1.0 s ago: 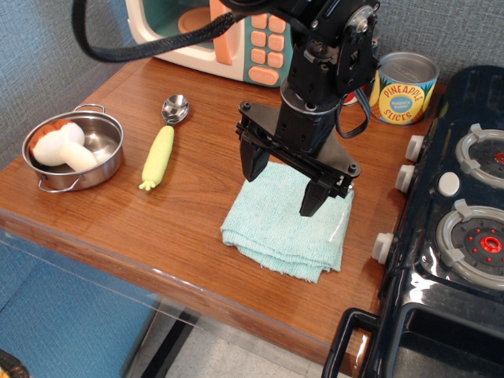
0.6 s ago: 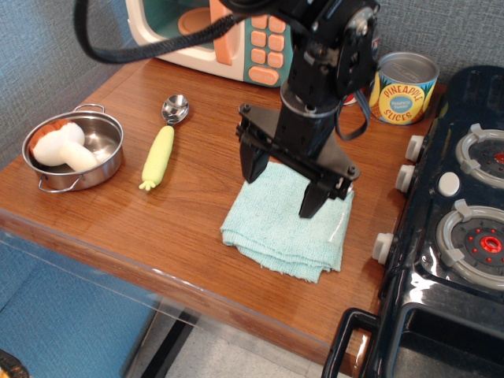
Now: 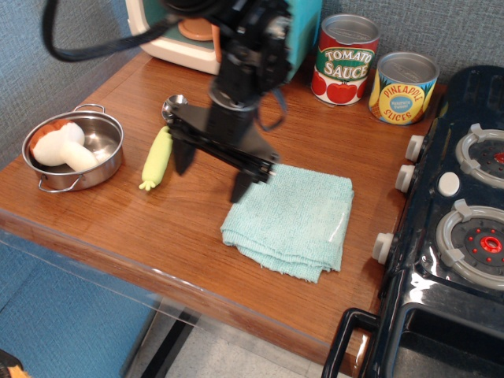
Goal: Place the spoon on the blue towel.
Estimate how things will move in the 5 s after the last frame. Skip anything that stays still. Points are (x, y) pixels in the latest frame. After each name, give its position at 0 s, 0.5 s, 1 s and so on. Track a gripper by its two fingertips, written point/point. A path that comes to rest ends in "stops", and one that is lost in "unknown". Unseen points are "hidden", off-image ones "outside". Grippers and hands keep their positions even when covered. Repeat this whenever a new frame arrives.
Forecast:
spoon with yellow-green handle: (163, 143) (163, 143) (163, 143) (162, 145) (161, 144) (201, 150) (272, 159) (286, 189) (295, 213) stops
small steel pot: (74, 150) (74, 150) (66, 147) stops
black robot gripper: (180, 174)/(235, 202) (124, 165)/(180, 185) (106, 173)/(161, 187) (109, 181)/(160, 192) (124, 182)/(155, 189) (163, 187)/(192, 195) (225, 195)/(255, 206) (242, 224)/(273, 237) (243, 244)/(283, 258) (240, 228)/(290, 248) (237, 211)/(297, 239)

